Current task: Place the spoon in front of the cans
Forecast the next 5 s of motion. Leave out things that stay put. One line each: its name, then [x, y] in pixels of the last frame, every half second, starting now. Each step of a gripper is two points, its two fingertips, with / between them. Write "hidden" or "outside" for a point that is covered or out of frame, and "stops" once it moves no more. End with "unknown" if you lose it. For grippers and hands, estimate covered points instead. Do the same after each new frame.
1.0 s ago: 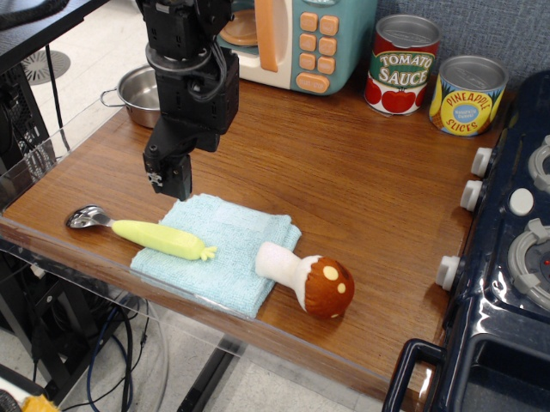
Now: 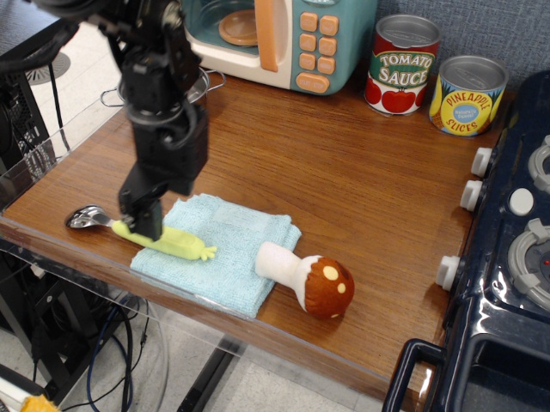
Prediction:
spoon with light green handle: [143, 233] [143, 233] [143, 233] [148, 228] [172, 172] [265, 141] [333, 130] [371, 146] [382, 154] stops
black robot gripper: [148, 238]/[179, 192] [136, 252]/[169, 209] [142, 249]/[156, 228] [147, 241]/[161, 220] [172, 185]/[184, 166] [265, 155]/[274, 135] [336, 144]/[343, 125] [376, 161]/[383, 142] [388, 168]/[395, 149] [386, 176]/[396, 152] [380, 184]/[402, 145]

